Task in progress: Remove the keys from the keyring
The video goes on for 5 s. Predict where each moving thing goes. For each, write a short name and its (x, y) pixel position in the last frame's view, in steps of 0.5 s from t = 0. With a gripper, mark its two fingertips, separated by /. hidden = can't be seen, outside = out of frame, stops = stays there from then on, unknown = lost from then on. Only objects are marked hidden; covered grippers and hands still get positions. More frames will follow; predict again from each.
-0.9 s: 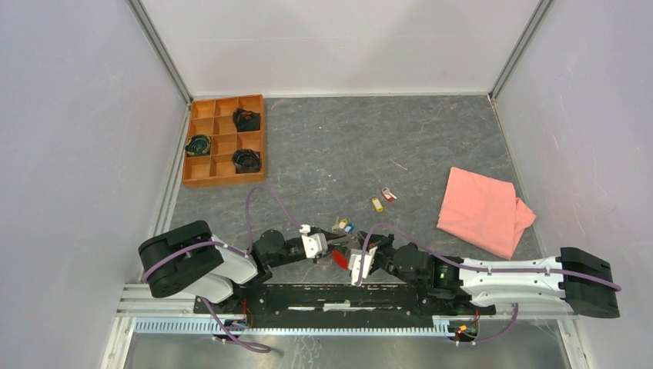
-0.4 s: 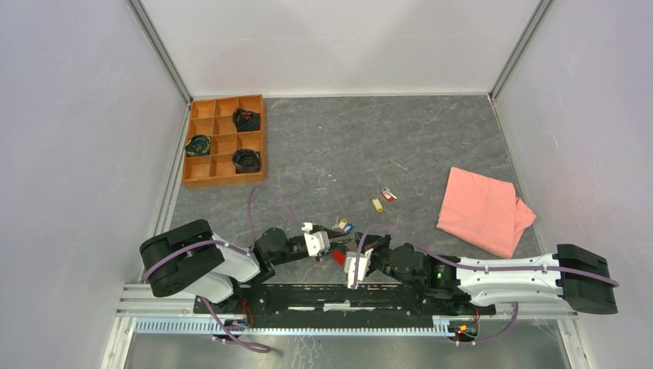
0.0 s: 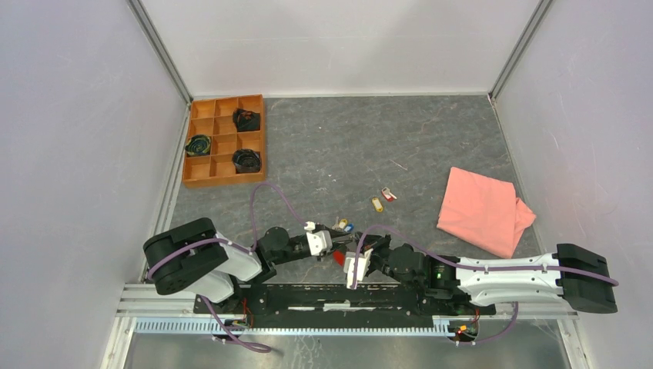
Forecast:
metal keyring holder with red handle: (339, 247) (341, 243) (343, 243) (339, 243) (334, 241) (331, 234) (328, 232) (336, 240) (347, 250) stops
robot's left gripper: (351, 234)/(353, 239) (353, 236)/(353, 236) (352, 235)/(352, 235) (350, 237)/(350, 237) (348, 240)/(348, 240) (348, 244)/(348, 244) (350, 248)/(350, 248) (353, 250)/(353, 250) (354, 251)/(354, 251) (353, 244)/(354, 246) (350, 239)/(351, 244)

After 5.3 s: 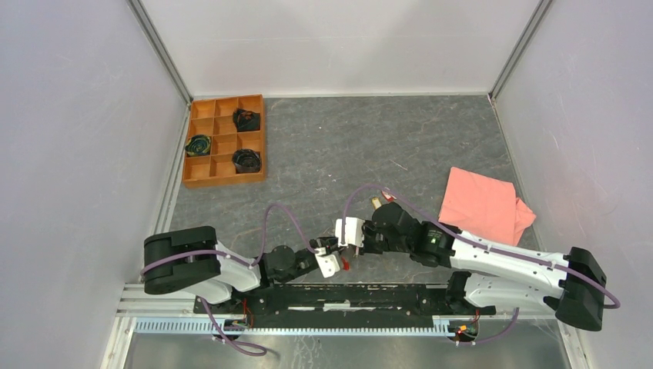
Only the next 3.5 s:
metal keyring holder with red handle: (346, 252) (344, 249) (343, 246) (338, 235) (331, 224) (327, 222) stops
robot's left gripper: (349, 236)/(351, 240) (350, 236)/(350, 238) (349, 235)/(349, 235) (345, 235)/(345, 235) (331, 210)/(331, 210) (322, 203)/(330, 207) (315, 186)/(340, 196) (304, 177)/(332, 183)
robot's right gripper: (353, 237)/(353, 237) (352, 238)/(352, 238) (357, 228)/(357, 228) (364, 220)/(364, 220) (386, 204)/(386, 204) (397, 213)/(398, 212) (388, 204)/(409, 194) (392, 186)/(420, 174)

